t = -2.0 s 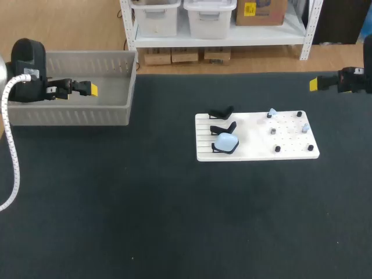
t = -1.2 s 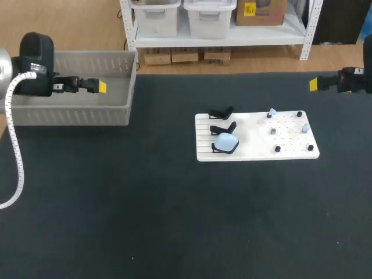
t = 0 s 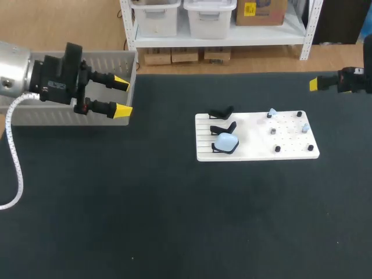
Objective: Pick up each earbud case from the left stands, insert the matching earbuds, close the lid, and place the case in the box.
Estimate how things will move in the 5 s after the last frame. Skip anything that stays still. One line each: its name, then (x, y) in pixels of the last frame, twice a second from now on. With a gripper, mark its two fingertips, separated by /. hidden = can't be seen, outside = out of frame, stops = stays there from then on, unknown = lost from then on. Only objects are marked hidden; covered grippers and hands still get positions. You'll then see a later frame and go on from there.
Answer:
robot's left gripper: (128, 87)/(130, 110) (152, 104)/(153, 129) (182, 113)/(182, 139) (203, 123)/(203, 149) (207, 130)/(207, 155) (216, 134)/(215, 152) (221, 135)/(219, 153) (224, 136)/(223, 153) (225, 138)/(224, 151) (225, 139)/(224, 151) (226, 141)/(226, 148)

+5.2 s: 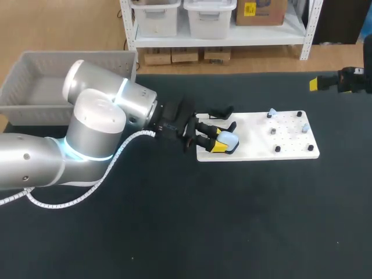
light blue earbud case: (227, 141) (224, 129) stops
robot's left gripper: (227, 140)/(226, 147) (225, 129)/(224, 136) (227, 124)/(226, 131) (227, 126)/(227, 134) stops
robot's right gripper: (312, 87)/(338, 89) (312, 87)/(338, 89) (312, 87)/(338, 89) (312, 87)/(338, 89) (312, 87)/(338, 89) (295, 98)/(320, 94) (268, 125)/(292, 115) (243, 141)/(267, 130) (227, 143)/(250, 133) (226, 138)/(249, 130) (226, 136)/(250, 129)

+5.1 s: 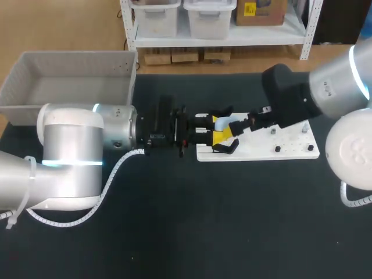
robot's right gripper: (226, 135)/(250, 128) (229, 126)/(253, 121) (247, 104)/(272, 96) (286, 109)/(312, 95) (295, 120)/(324, 104) (293, 128)/(325, 113) (294, 131)/(319, 122) (299, 129)/(313, 124) stops

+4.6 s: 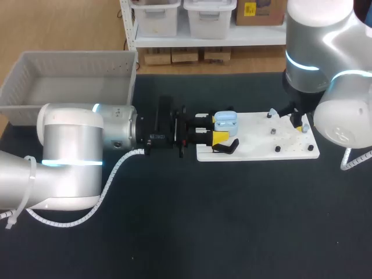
light blue earbud: (306, 127) (306, 127) (306, 127) (306, 127) (305, 125) (296, 124) (267, 123) (247, 123) (244, 122) (237, 120) (231, 116)
robot's right gripper: (301, 128)/(312, 124) (300, 129)/(311, 126) (301, 130)/(311, 126) (302, 131)/(311, 127) (304, 128)/(310, 126) (295, 125)/(302, 123) (265, 124)/(273, 123) (242, 125)/(250, 123) (242, 125)/(250, 123) (233, 121)/(241, 121) (227, 118)/(235, 119)

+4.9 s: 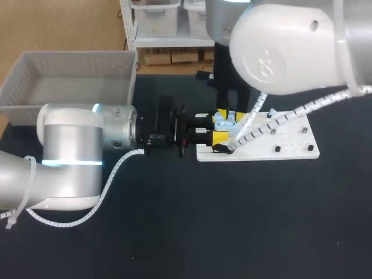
light blue earbud: (231, 117) (228, 115) (230, 116) (228, 116) (227, 120) (227, 123) (229, 123) (230, 123) (232, 124) stops
robot's right gripper: (229, 118)/(237, 119) (226, 115)/(234, 117) (229, 117)/(236, 119) (232, 120)/(239, 122) (226, 121)/(233, 124) (229, 123)/(236, 126) (230, 123)/(236, 125) (231, 122)/(238, 125) (225, 119)/(244, 128) (253, 101)/(292, 115) (268, 103)/(298, 111)

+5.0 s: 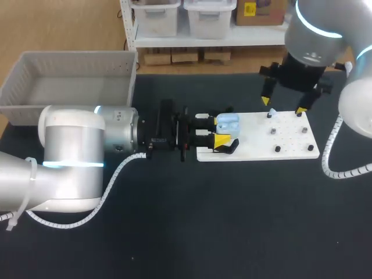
light blue earbud: (273, 112) (273, 112) (273, 112) (273, 112) (273, 112) (273, 112) (273, 112) (273, 112) (276, 107) (281, 102) (268, 113)
robot's right gripper: (268, 103)/(298, 111) (271, 106)/(287, 110) (269, 107)/(284, 112) (269, 109)/(284, 113) (268, 114)/(281, 118) (269, 113)/(280, 116) (269, 113)/(277, 116) (270, 114)/(276, 116) (272, 108)/(278, 110) (279, 102)/(285, 103) (269, 113)/(277, 113)

